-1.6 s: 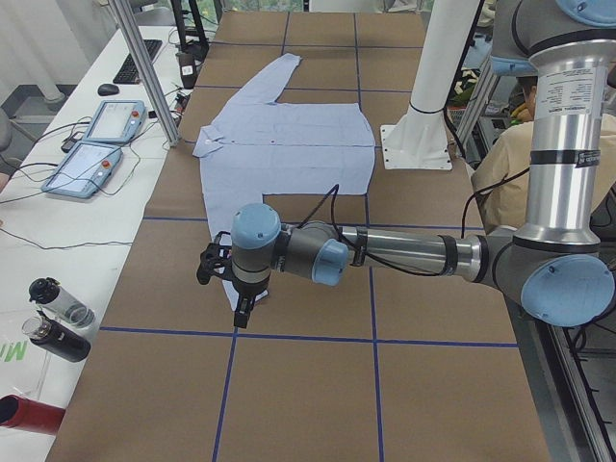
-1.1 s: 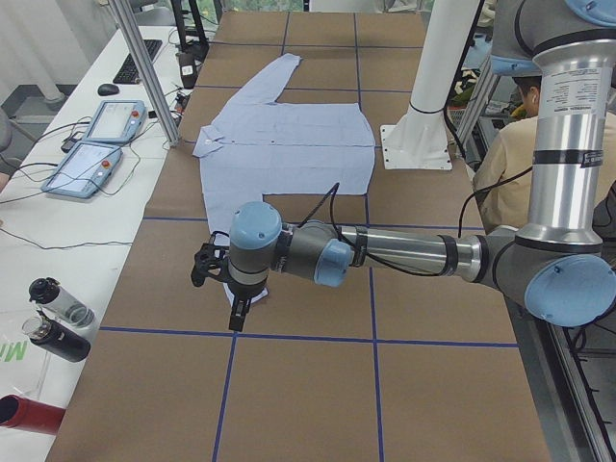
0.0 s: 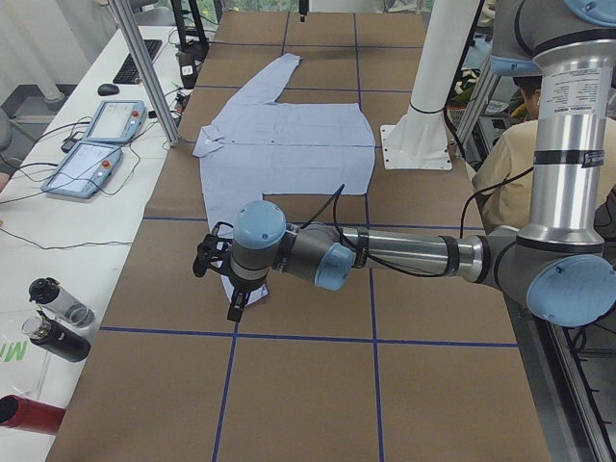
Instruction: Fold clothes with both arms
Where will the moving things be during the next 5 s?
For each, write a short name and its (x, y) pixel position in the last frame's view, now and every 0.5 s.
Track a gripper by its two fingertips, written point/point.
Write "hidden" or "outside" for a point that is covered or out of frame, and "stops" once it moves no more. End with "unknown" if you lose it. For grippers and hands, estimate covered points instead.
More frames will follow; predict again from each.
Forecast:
robot's left gripper: (236, 313)/(248, 279) (240, 300)/(252, 266) stops
robot's right gripper: (303, 24)/(305, 18) (301, 37)/(306, 32) (301, 44)/(306, 38) (297, 49)/(303, 44) (296, 56)/(303, 51) (297, 57)/(304, 52) (296, 59)/(303, 54) (295, 60)/(302, 55) (295, 61)/(302, 57) (297, 61)/(299, 59) (297, 60)/(297, 59)

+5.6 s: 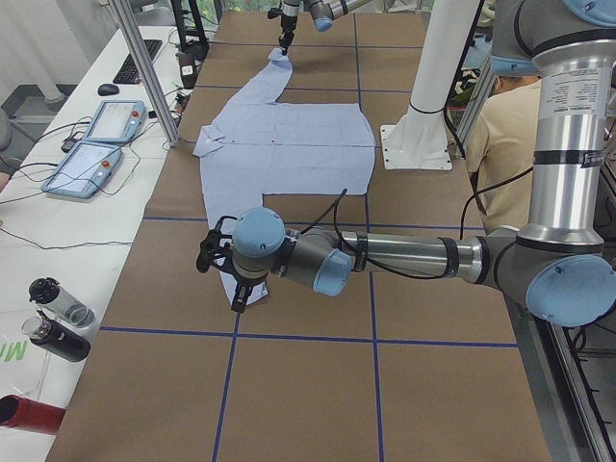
robot's left gripper: (241, 302)/(253, 268) (240, 301)/(252, 268) (239, 300)/(251, 267) (238, 298)/(251, 265) (238, 298)/(251, 264) (238, 298)/(251, 264) (238, 295)/(251, 261) (231, 288)/(243, 256) (236, 286)/(241, 255) (246, 299)/(245, 268) (252, 299)/(247, 272)
robot's right gripper: (285, 56)/(286, 56) (267, 61)/(267, 61) (256, 82)/(256, 82) (252, 109)/(252, 109) (250, 120)/(250, 119) (250, 125)/(250, 125) (250, 129)/(253, 125) (246, 121)/(254, 114) (247, 96)/(257, 91) (248, 78)/(259, 74) (249, 73)/(260, 70)

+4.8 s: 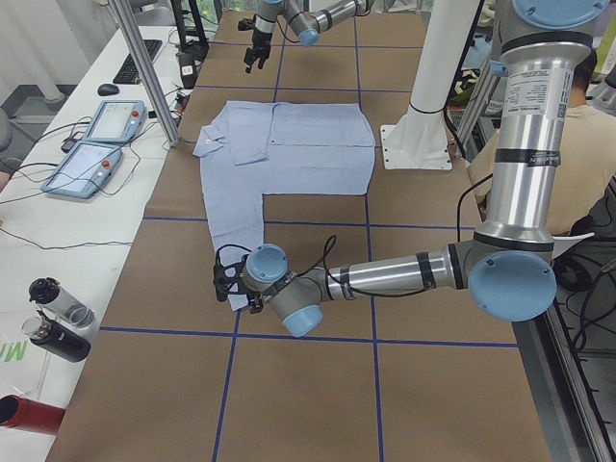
light blue long-sleeved shirt: (275, 167) (275, 167) (275, 167) (275, 167) (275, 167) (275, 167) (275, 167) (276, 164) (279, 158) (282, 154) (284, 151)
robot's left gripper: (251, 302)/(247, 272) (257, 294)/(251, 270) (259, 295)/(254, 274) (262, 297)/(256, 279) (262, 297)/(258, 284) (263, 298)/(259, 287) (262, 291)/(262, 290) (263, 254)/(263, 253) (226, 177)/(226, 176) (238, 120)/(238, 120) (252, 104)/(252, 103)
robot's right gripper: (249, 74)/(260, 70) (249, 73)/(260, 69) (249, 73)/(261, 69) (249, 73)/(260, 69) (249, 73)/(260, 69) (249, 73)/(260, 69) (249, 72)/(260, 68) (248, 70)/(260, 66) (246, 60)/(258, 56) (250, 49)/(261, 46) (251, 47)/(263, 44)

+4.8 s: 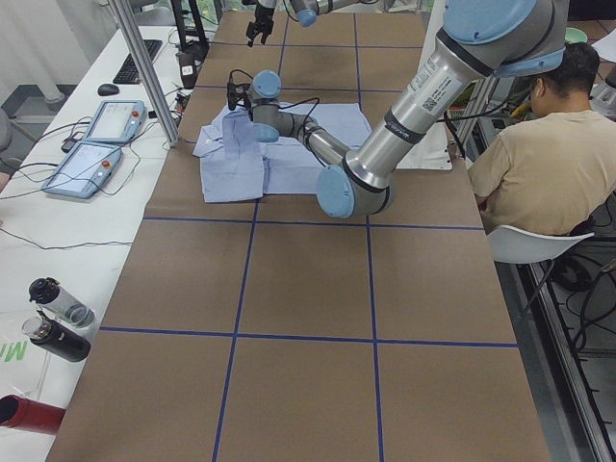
robot's left gripper: (250, 109)/(250, 108) (256, 98)/(256, 97) (265, 98)/(265, 97) (270, 97)/(270, 97) (273, 99)/(273, 83) (279, 106)/(279, 83) (275, 130)/(278, 106) (278, 141)/(279, 117) (279, 147)/(280, 123) stops
robot's right gripper: (251, 48)/(262, 45) (252, 47)/(263, 44) (252, 47)/(264, 44) (254, 47)/(265, 44) (257, 45)/(269, 43) (276, 58)/(287, 55) (314, 73)/(325, 70) (342, 92)/(352, 89) (350, 100)/(359, 95) (351, 104)/(360, 100) (352, 106)/(360, 102)

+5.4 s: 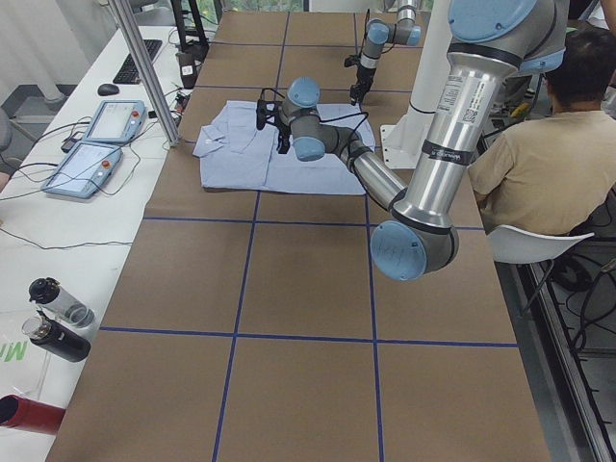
robot's left gripper: (279, 150)/(280, 125) (278, 149)/(279, 125) (278, 149)/(280, 124) (279, 149)/(279, 124) (280, 149)/(279, 125) (311, 161)/(305, 138) (350, 182)/(342, 162) (365, 197)/(357, 180) (367, 199)/(359, 183) stops

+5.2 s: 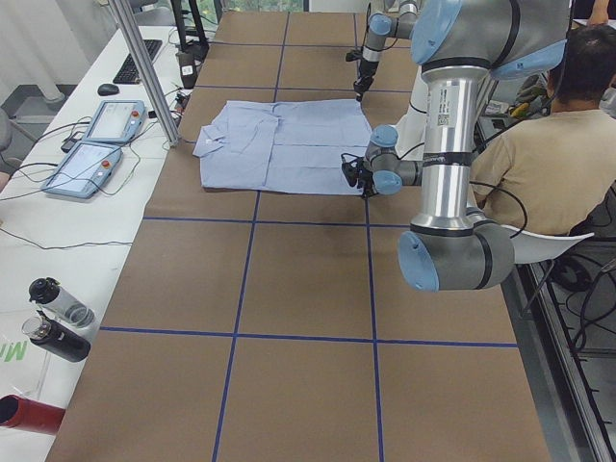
light blue long-sleeved shirt: (286, 147) (285, 145) (284, 143) (278, 144) (272, 144) (267, 144) (262, 143) (257, 142) (253, 142) (249, 144) (247, 144)
robot's left gripper: (363, 197)/(359, 188) (360, 185)/(360, 185) (364, 167)/(364, 167) (360, 147)/(360, 146) (322, 141)/(322, 141) (281, 148)/(281, 147) (261, 148)/(261, 148) (242, 154)/(242, 153) (225, 159)/(225, 159) (208, 165)/(208, 165) (202, 175)/(202, 175)
robot's right gripper: (358, 101)/(359, 101) (359, 101)/(359, 101) (362, 97)/(362, 97) (358, 87)/(358, 87) (337, 78)/(338, 78) (315, 64)/(315, 64) (294, 60)/(294, 60) (277, 66)/(277, 66) (261, 72)/(262, 72) (247, 81)/(248, 81) (241, 89)/(242, 89)

